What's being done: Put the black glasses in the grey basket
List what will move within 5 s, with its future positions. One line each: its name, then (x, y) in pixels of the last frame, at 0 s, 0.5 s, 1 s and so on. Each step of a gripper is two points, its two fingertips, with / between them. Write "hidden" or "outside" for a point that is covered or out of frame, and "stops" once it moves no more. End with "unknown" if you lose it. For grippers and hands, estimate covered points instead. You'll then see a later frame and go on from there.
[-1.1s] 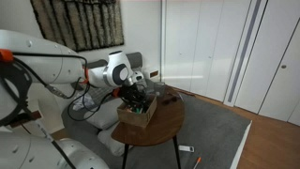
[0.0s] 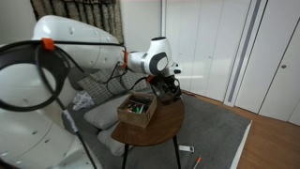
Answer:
gripper: (177, 99)/(168, 93) (180, 102)/(172, 96) (179, 101)/(172, 95) (174, 100)/(167, 95) (175, 102)/(171, 98) (173, 98)/(169, 95) (174, 101)/(170, 97) (171, 101)/(169, 98) (171, 102)/(168, 100) (171, 102)/(170, 101) (171, 99)/(171, 99)

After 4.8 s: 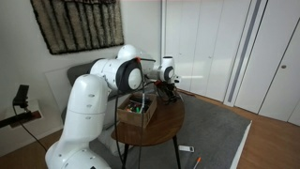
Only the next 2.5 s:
black glasses: (170, 100) (169, 89) (166, 77) (163, 77) (162, 78) (161, 78)
gripper: (171, 101)/(170, 101) (170, 89)/(170, 89) (168, 74)/(167, 74) (163, 76)/(163, 76) (161, 76)/(160, 76) (161, 77)/(159, 77)

